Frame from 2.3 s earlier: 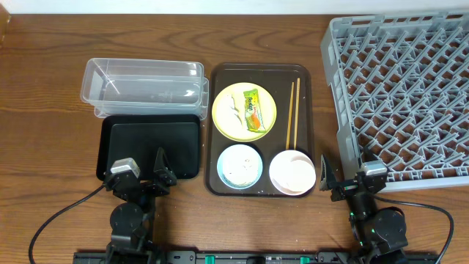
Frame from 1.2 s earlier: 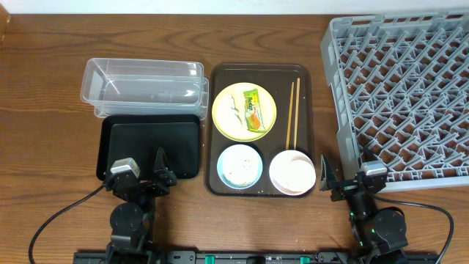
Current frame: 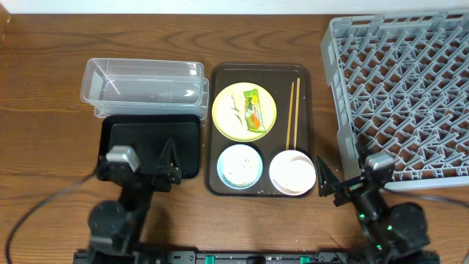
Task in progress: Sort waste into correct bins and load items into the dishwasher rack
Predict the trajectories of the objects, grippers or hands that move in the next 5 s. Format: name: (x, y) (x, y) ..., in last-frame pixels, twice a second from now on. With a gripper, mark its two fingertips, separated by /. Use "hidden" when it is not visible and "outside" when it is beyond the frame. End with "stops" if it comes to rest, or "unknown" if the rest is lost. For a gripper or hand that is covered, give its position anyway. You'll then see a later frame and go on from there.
white cup: (297, 175) (297, 175) (297, 175) (297, 175) (280, 148) (265, 126) (258, 126) (278, 117) (359, 121) (375, 142) (368, 146)
robot's left gripper: (135, 139)/(171, 139) (173, 122)/(205, 120) (242, 144)/(269, 152) (286, 164)/(298, 171) (283, 169)/(284, 169) (245, 119)/(246, 119) (243, 124)/(243, 124) (242, 124)/(244, 125) (242, 124)/(245, 126) stops
robot's right gripper: (317, 158)/(354, 145) (308, 136)/(347, 127) (348, 124)/(383, 140) (344, 128)/(380, 142) (343, 128)/(379, 142) (310, 123)/(333, 110) (255, 145)/(262, 119) (261, 137)/(267, 120) (359, 134)/(381, 140) (368, 142)/(389, 152) (349, 123)/(383, 143)

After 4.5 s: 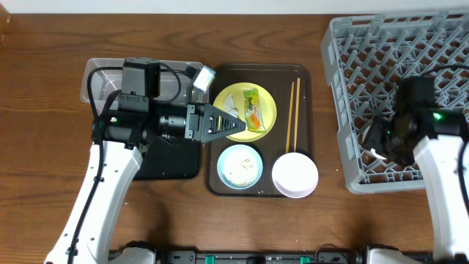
crumpled white tissue: (232, 112) (232, 112) (232, 112) (232, 113) (232, 114) hidden hidden (187, 91) stops
green snack wrapper: (254, 111) (254, 111) (254, 111) (254, 111) (254, 111) (254, 111) (254, 111) (254, 111) (247, 109) (214, 98) (186, 89)
robot's left gripper: (242, 124)/(245, 126) (242, 125)/(248, 126) (221, 113)/(246, 116) (216, 109)/(239, 110) (224, 112)/(235, 114) (222, 84)/(223, 84) (172, 83)/(196, 81) (237, 103)/(258, 109) (246, 119)/(247, 119) (196, 83)/(197, 83) (162, 98)/(185, 94)
robot's right gripper: (368, 142)/(389, 152) (349, 123)/(383, 143) (341, 110)/(374, 122) stops

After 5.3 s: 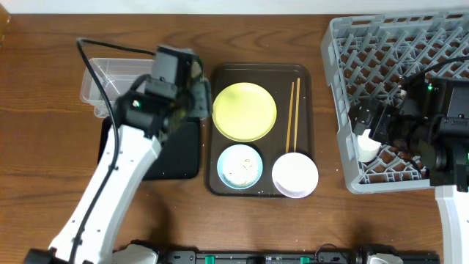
blue bowl: (240, 166) (240, 166) (240, 166) (240, 166) (240, 166) (231, 160) (215, 150) (200, 139) (187, 136) (174, 134) (172, 132)
rice and food scraps: (240, 169) (240, 169) (240, 169) (240, 169) (240, 169) (230, 163) (214, 153) (198, 143) (178, 149) (158, 158) (158, 156)
robot's left gripper: (180, 95)/(206, 93) (216, 126)/(238, 131) (225, 132)/(257, 140) (229, 134)/(264, 142) (249, 151)/(271, 151) (257, 162)/(260, 161) (250, 166)/(251, 166) (218, 128)/(219, 128) (182, 127)/(182, 127) (171, 129)/(171, 129) (169, 127)/(169, 126)

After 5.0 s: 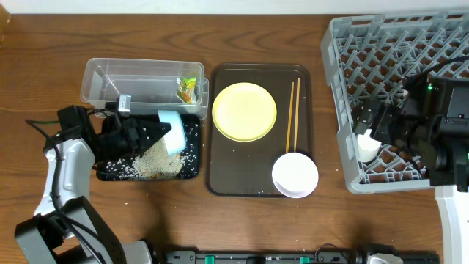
blue bowl: (172, 132) (176, 127) (181, 130) (182, 132) (188, 141) (218, 155) (225, 158) stops
robot's left gripper: (169, 127)/(169, 127) (173, 121)/(173, 121) (177, 126)/(177, 126) (177, 127)/(177, 127) (186, 134)/(186, 134) (235, 154)/(236, 154) (239, 157)/(248, 159) (229, 137)/(259, 144) (180, 96)/(217, 100) (120, 135)/(159, 131) (130, 153)/(166, 149)

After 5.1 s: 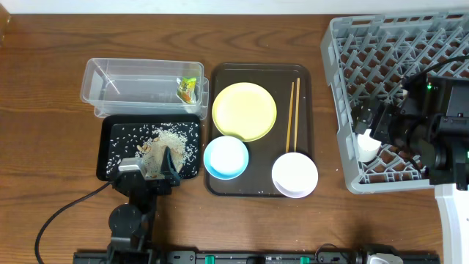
wooden chopstick: (289, 117) (289, 117) (289, 117) (289, 117) (289, 117) (295, 109) (310, 96) (325, 91) (341, 87) (347, 85) (347, 85)
wooden chopstick: (297, 114) (297, 114) (297, 114) (297, 114) (297, 114) (297, 114) (297, 114) (297, 114) (297, 114) (313, 102) (339, 81)
robot's right gripper: (353, 111)/(391, 124) (353, 111)/(391, 124) (346, 94)/(373, 102) (288, 121)/(300, 122) (286, 118)/(291, 119) (290, 120)/(290, 120) (340, 78)/(340, 78) (356, 75)/(356, 75) (304, 101)/(320, 100) (289, 127)/(301, 129) (307, 126)/(307, 126)

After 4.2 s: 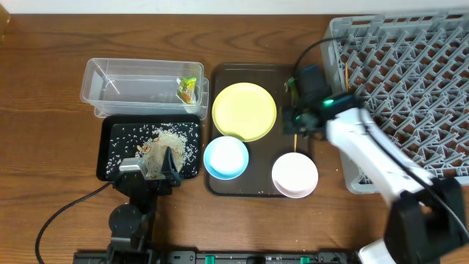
wooden chopstick: (297, 114) (323, 93) (350, 73) (361, 67) (353, 82) hidden hidden hidden hidden hidden hidden
pink bowl: (295, 175) (295, 175) (295, 175) (295, 175) (295, 175) (295, 173) (296, 161) (376, 87) (406, 80) (389, 90) (369, 106)
robot's right gripper: (284, 122)/(297, 122) (292, 126)/(299, 126) (326, 97)/(326, 97) (361, 82)/(361, 82) (321, 105)/(340, 105) (307, 166)/(322, 166) (316, 169)/(316, 169) (401, 87)/(401, 87) (426, 95)/(426, 95) (393, 96)/(393, 96) (353, 102)/(372, 102)

